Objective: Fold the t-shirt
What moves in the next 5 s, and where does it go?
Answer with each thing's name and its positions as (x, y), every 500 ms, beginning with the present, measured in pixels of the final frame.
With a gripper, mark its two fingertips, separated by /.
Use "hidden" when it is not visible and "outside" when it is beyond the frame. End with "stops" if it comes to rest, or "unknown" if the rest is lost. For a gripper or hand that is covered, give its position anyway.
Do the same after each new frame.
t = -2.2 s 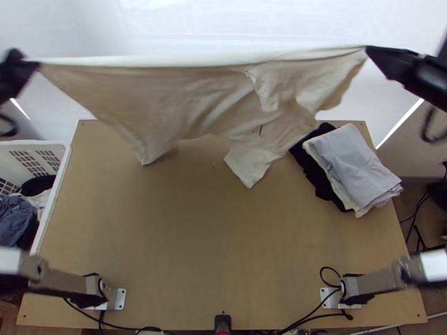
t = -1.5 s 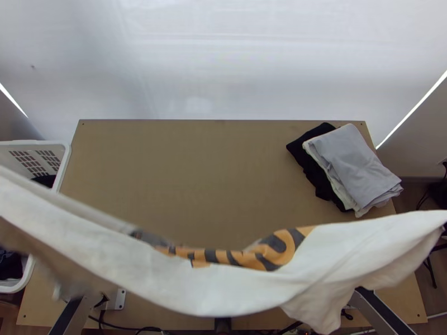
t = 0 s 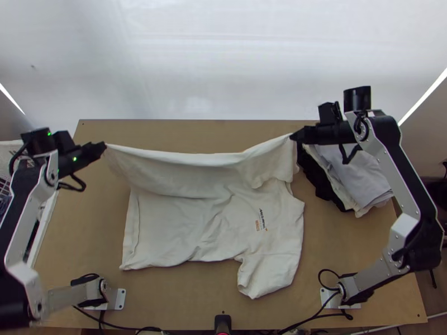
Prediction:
robot's left gripper: (105, 149)/(105, 149) (110, 128)/(110, 128) (122, 147)/(122, 147) (121, 162)/(121, 162) (116, 173)/(116, 173) (120, 181)/(130, 179) (110, 173)/(128, 170) (108, 171)/(127, 168) (105, 165)/(124, 162) (108, 171)/(128, 170) (114, 216)/(133, 224)
robot's right gripper: (289, 137)/(289, 137) (284, 121)/(284, 121) (278, 133)/(278, 133) (281, 151)/(281, 151) (288, 167)/(289, 167) (281, 174)/(296, 175) (288, 204)/(311, 206) (290, 255)/(305, 255) (285, 265)/(297, 264) (283, 262)/(289, 261) (285, 256)/(285, 256)

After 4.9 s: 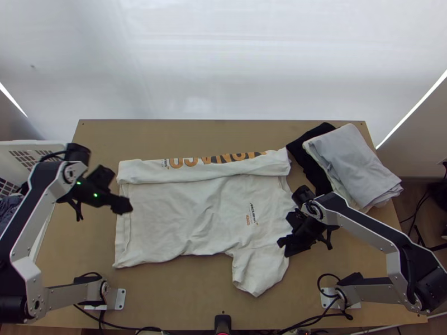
white printed t-shirt: (209, 211) (209, 211) (209, 211) (209, 211) (209, 207) (209, 201) (209, 195) (209, 188) (207, 184) (206, 181) (206, 180)
robot's left gripper: (114, 205)/(133, 212) (106, 248)/(122, 263) (110, 259)/(123, 277) (124, 263)/(124, 263) (118, 258)/(118, 258) (128, 234)/(128, 234) (124, 214)/(124, 214) (122, 203)/(122, 203) (123, 189)/(123, 189) (127, 176)/(127, 176) (127, 177)/(127, 177)
robot's right gripper: (285, 257)/(285, 257) (285, 255)/(286, 255) (285, 252)/(286, 252) (286, 251)/(286, 251) (291, 243)/(291, 243) (289, 224)/(289, 224) (292, 211)/(292, 211) (290, 190)/(290, 190) (282, 168)/(282, 168) (277, 159)/(278, 159) (277, 156)/(277, 156)

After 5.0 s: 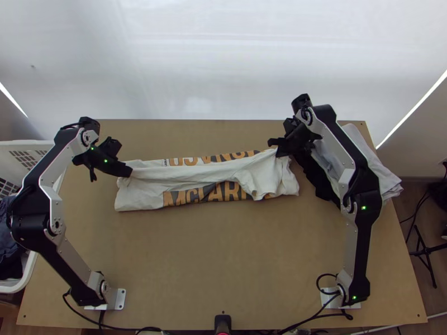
white printed t-shirt: (206, 180) (206, 179) (206, 179) (206, 179) (206, 179) (206, 179) (206, 179) (193, 180) (162, 182) (178, 177) (199, 175)
robot's left gripper: (127, 177)/(127, 177) (122, 174)/(137, 176) (108, 179)/(125, 180) (92, 185)/(109, 182) (109, 187)/(120, 181) (116, 188)/(127, 184) (129, 185)/(133, 184) (116, 185)/(117, 185) (75, 186)/(76, 186) (121, 159)/(122, 159) (186, 155)/(187, 155)
robot's right gripper: (277, 156)/(277, 156) (267, 151)/(287, 151) (223, 152)/(245, 147) (196, 169)/(217, 161) (198, 169)/(219, 163) (199, 170)/(220, 164) (199, 170)/(220, 164) (220, 153)/(241, 149) (240, 147)/(261, 147) (244, 147)/(265, 147) (273, 141)/(293, 144)

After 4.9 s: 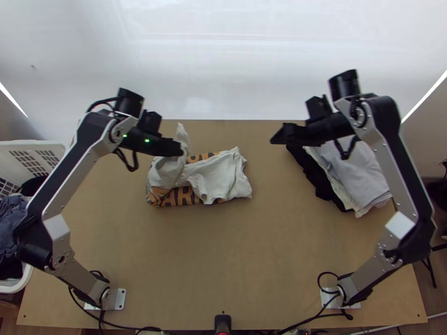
white printed t-shirt: (198, 175) (204, 177) (209, 178) stops
robot's left gripper: (180, 155)/(181, 155) (214, 166)/(214, 166) (236, 174)/(239, 175) (235, 148)/(255, 153) (201, 133)/(223, 136) (173, 129)/(196, 131) (162, 129)/(185, 130) (158, 128)/(182, 130) (157, 127)/(181, 128) (156, 126)/(180, 128) (154, 125)/(177, 126)
robot's right gripper: (267, 142)/(287, 144) (299, 153)/(319, 156) (301, 167)/(321, 169) (295, 175)/(315, 177) (263, 177)/(285, 178) (242, 170)/(265, 163) (233, 167)/(256, 159) (234, 170)/(256, 167) (234, 170)/(253, 173) (228, 170)/(246, 174) (223, 174)/(241, 177)

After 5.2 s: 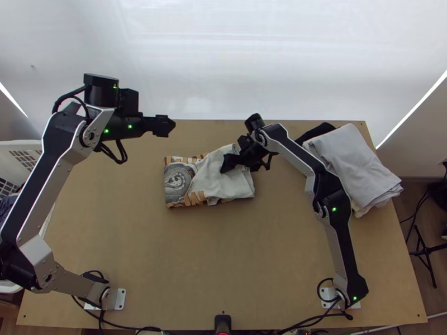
white printed t-shirt: (210, 178) (210, 179) (262, 151) (314, 124) (349, 108) (359, 112) (359, 114) (359, 123) (356, 142) (361, 128) (351, 110)
robot's left gripper: (153, 124)/(177, 126) (150, 122)/(174, 123) (148, 120)/(172, 122) (152, 121)/(175, 123) (154, 123)/(178, 125) (155, 123)/(178, 125) (154, 123)/(178, 126) (152, 123)/(176, 125) (148, 120)/(172, 122) stops
robot's right gripper: (219, 178)/(236, 180) (230, 177)/(233, 177) (249, 142)/(252, 142) (309, 102)/(312, 104) (360, 95)/(362, 98) (370, 100)/(371, 103) (362, 104)/(365, 107) (365, 109)/(368, 112) (365, 137)/(368, 140) (369, 120)/(372, 123) (359, 100)/(362, 102)

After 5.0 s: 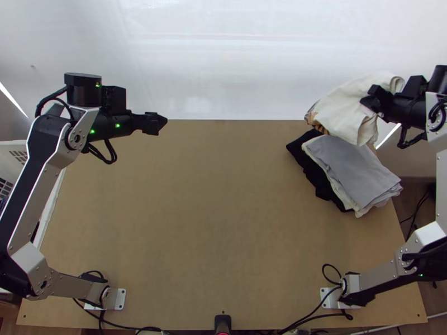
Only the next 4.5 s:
white printed t-shirt: (351, 110) (348, 138) (355, 158) (359, 160) (362, 161) (363, 161) (365, 162) stops
robot's left gripper: (145, 120)/(169, 121) (145, 116)/(168, 118) (146, 114)/(170, 115) (147, 114)/(170, 116) (146, 113)/(169, 115) (143, 113)/(167, 115) (142, 114)/(165, 115) (143, 114)/(166, 114) (136, 112)/(159, 112) (103, 96)/(131, 97)
robot's right gripper: (359, 100)/(362, 102) (358, 136)/(360, 138) (369, 167)/(372, 169) (376, 178)/(400, 194) (409, 149)/(442, 164) (377, 135)/(408, 142) (375, 165)/(401, 174) (370, 134)/(399, 142) (330, 130)/(355, 132) (339, 103)/(372, 102)

